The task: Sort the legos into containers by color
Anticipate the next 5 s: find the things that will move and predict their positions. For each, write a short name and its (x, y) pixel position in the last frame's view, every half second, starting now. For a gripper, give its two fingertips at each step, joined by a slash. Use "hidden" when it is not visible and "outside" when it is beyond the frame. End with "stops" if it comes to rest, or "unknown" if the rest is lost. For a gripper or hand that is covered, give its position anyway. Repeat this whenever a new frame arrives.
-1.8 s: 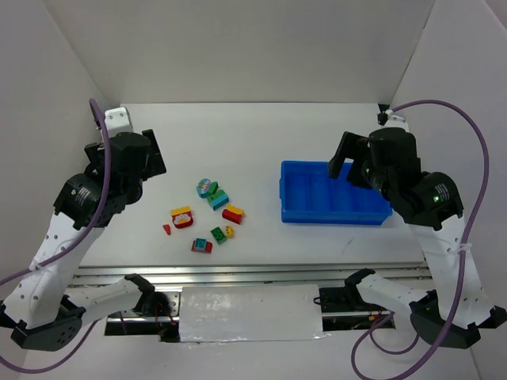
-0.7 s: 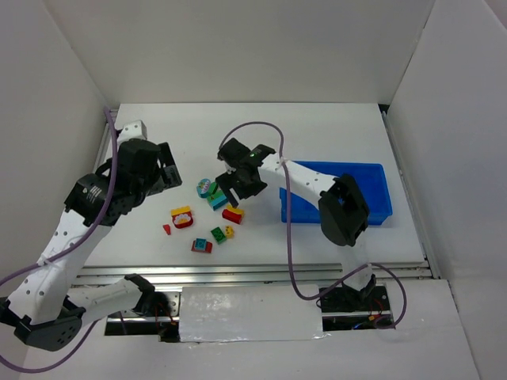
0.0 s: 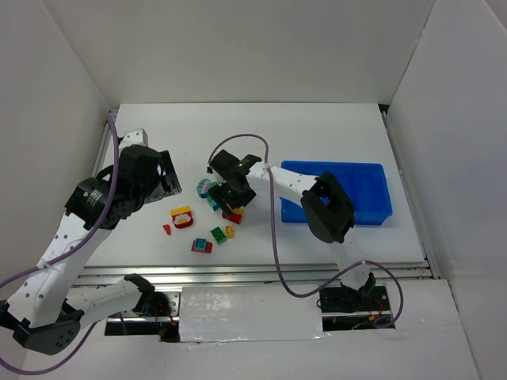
red rectangular brick: (231, 216) (231, 216) (242, 185) (249, 172) (250, 173) (248, 174) (254, 178) (257, 183) (256, 183) (252, 183) (246, 179)
long yellow brick: (235, 211) (235, 211) hidden hidden hidden hidden (262, 172) (265, 176) (265, 177) (276, 167) (292, 173)
robot's left gripper: (143, 189)/(175, 181) (142, 194)/(174, 186) (172, 177)/(202, 170) (226, 166)/(249, 158) (238, 166)/(253, 160) (247, 166)/(254, 163) (255, 167)/(260, 168) (259, 174)/(261, 178) (261, 172)/(262, 175) (256, 174)/(259, 178) (244, 167)/(249, 171)
robot's right gripper: (228, 218)/(243, 206) (232, 218)/(241, 211) (242, 197)/(254, 192) (249, 174)/(262, 169) (247, 173)/(261, 168) (242, 173)/(256, 169) (270, 175)/(284, 171) (268, 182)/(267, 176) (263, 185)/(262, 181) (273, 176)/(274, 173) (293, 167)/(300, 171)

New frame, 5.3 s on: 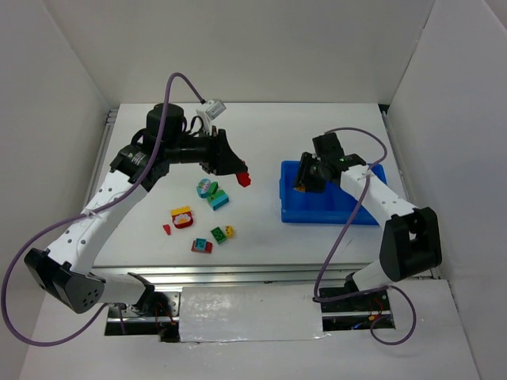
red rectangular brick: (242, 175) (246, 174) (251, 182) (275, 172) (295, 173) (311, 183) stops
long yellow brick: (299, 186) (290, 203) (290, 203) (290, 203) (290, 203) (290, 203) hidden hidden hidden hidden hidden
robot's left gripper: (241, 164)/(248, 168) (245, 164)/(251, 167) (255, 173)/(258, 176) (239, 147)/(258, 149) (203, 169)/(229, 167) (192, 182)/(219, 181) (140, 186)/(169, 173) (136, 195)/(165, 182) (138, 193)/(168, 181) (142, 193)/(170, 181) (144, 192)/(173, 181)
robot's right gripper: (292, 185)/(304, 189) (268, 180)/(281, 179) (251, 189)/(249, 182) (257, 179)/(260, 178) (314, 178)/(323, 182) (305, 181)/(328, 189) (236, 200)/(256, 197) (223, 225)/(238, 222) (225, 231)/(236, 228) stops

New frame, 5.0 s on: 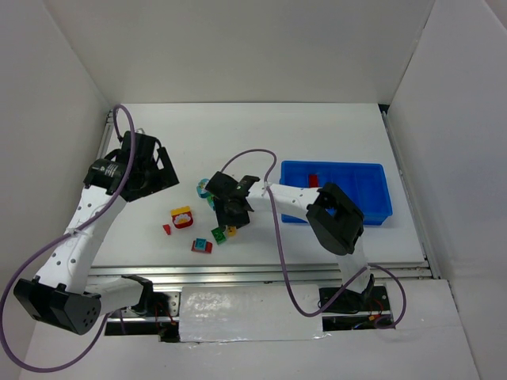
small yellow square brick: (231, 230) (232, 230) (250, 217) (285, 186) (292, 197) (292, 200) (292, 195) (292, 195) hidden (290, 185) (290, 185)
robot's left gripper: (144, 192)/(173, 181) (146, 192)/(174, 181) (147, 193)/(175, 182) (151, 193)/(178, 185) (153, 187)/(180, 179) (154, 181)/(181, 174) (148, 178)/(177, 170) (144, 190)/(172, 182) (137, 196)/(166, 186) (134, 204)/(163, 192) (134, 208)/(163, 196)
robot's right gripper: (223, 230)/(236, 227) (228, 229)/(235, 228) (248, 215)/(255, 214) (291, 179)/(297, 180) (290, 196)/(296, 196) (291, 207)/(297, 207) (289, 193)/(296, 194) (280, 188)/(306, 191) (227, 204)/(250, 196) (215, 231)/(236, 220) (214, 238)/(230, 229)

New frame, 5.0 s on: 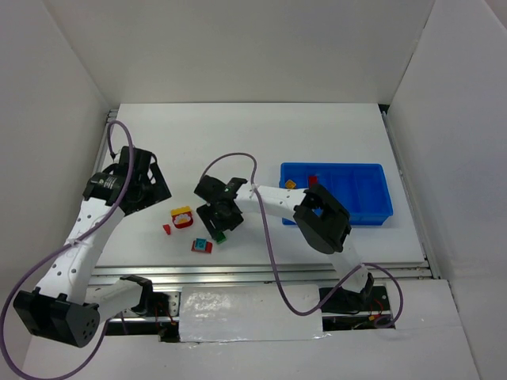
green rectangular brick: (219, 235) (223, 233) (301, 175) (343, 177) (339, 188) hidden hidden (338, 188) (338, 188) hidden hidden
green square brick with picture: hidden hidden (212, 199) (212, 199) (212, 199) (212, 199) (212, 199) (210, 200) hidden (221, 202) (222, 203)
robot's left gripper: (134, 208)/(163, 196) (133, 212)/(162, 201) (137, 208)/(166, 198) (139, 208)/(168, 200) (138, 208)/(167, 200) (136, 207)/(165, 198) (136, 210)/(166, 201) (134, 212)/(164, 204) (134, 212)/(164, 205) (151, 201)/(179, 192) (208, 196)/(226, 184)
robot's right gripper: (214, 238)/(230, 229) (218, 236)/(227, 232) (300, 168)/(309, 171) (341, 177)/(349, 181) (336, 173)/(353, 181) (234, 182)/(259, 178) (213, 196)/(234, 186) (203, 203)/(223, 192) (212, 209)/(227, 199) (225, 218)/(238, 205) (225, 213)/(236, 198)

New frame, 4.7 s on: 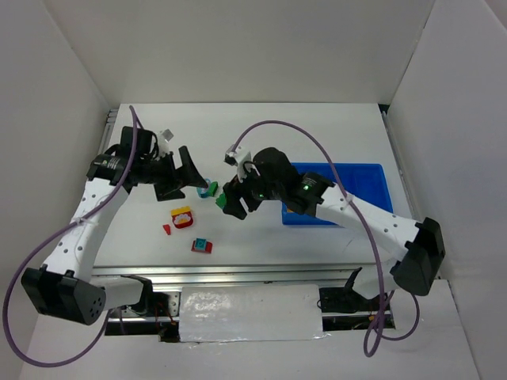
long teal brick: hidden hidden hidden hidden (242, 197) (242, 207) (243, 205) (249, 186) (252, 164) (251, 160) (307, 246)
green square brick: (227, 196) (230, 197) hidden hidden (241, 185) (242, 194) (245, 192) (254, 174) (259, 153) (256, 141) (251, 142)
green square brick with picture: (221, 202) (223, 203) (224, 202) (226, 198) (231, 195) (231, 204) (232, 200) (240, 178) (244, 153) (240, 153) (304, 237)
robot's left gripper: (185, 195)/(207, 185) (213, 199)/(229, 187) (228, 203)/(236, 199) (232, 192)/(239, 188) (237, 191)/(240, 193) (240, 202)/(240, 206) (239, 194)/(242, 204) (226, 172)/(239, 177) (235, 154)/(237, 159) (238, 150)/(237, 158) (239, 155)/(243, 161)
robot's right gripper: (224, 210)/(236, 195) (225, 212)/(237, 197) (226, 214)/(238, 198) (233, 211)/(249, 193) (254, 200)/(259, 188) (244, 196)/(245, 189) (243, 199)/(242, 195) (252, 176)/(254, 172) (262, 153)/(263, 148) (258, 141)/(258, 137) (247, 146)/(247, 142)

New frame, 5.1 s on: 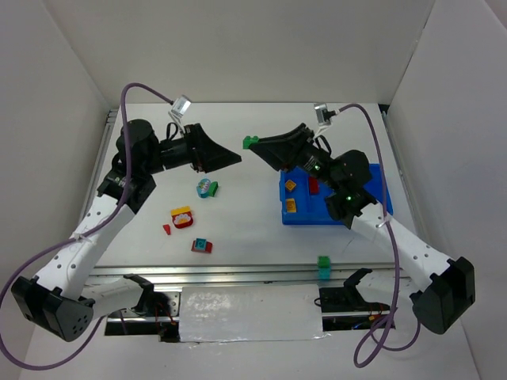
long teal brick: (324, 272) hidden hidden hidden (421, 278) hidden (415, 268) (410, 270) hidden hidden hidden
green square brick: (250, 142) (303, 163) (334, 181) (343, 190) (346, 201) stops
green square brick with picture: (323, 262) hidden hidden hidden (417, 275) hidden hidden (414, 277) hidden hidden hidden
robot's left gripper: (231, 153)/(240, 156) (198, 160)/(218, 157) (194, 171)/(215, 170) (195, 175)/(216, 176) (194, 178)/(215, 179) (198, 183)/(219, 185) (202, 187)/(223, 193) (197, 186)/(219, 192) (199, 187)/(221, 192) (200, 184)/(222, 190) (204, 184)/(225, 191)
robot's right gripper: (251, 142)/(253, 139) (309, 153)/(317, 157) (333, 180)/(341, 185) (337, 180)/(358, 197) (374, 200)/(386, 224) (391, 227)/(396, 254) (396, 232)/(405, 256) (407, 238)/(414, 263) (419, 262)/(417, 285) (420, 260)/(420, 283) (417, 260)/(419, 281)

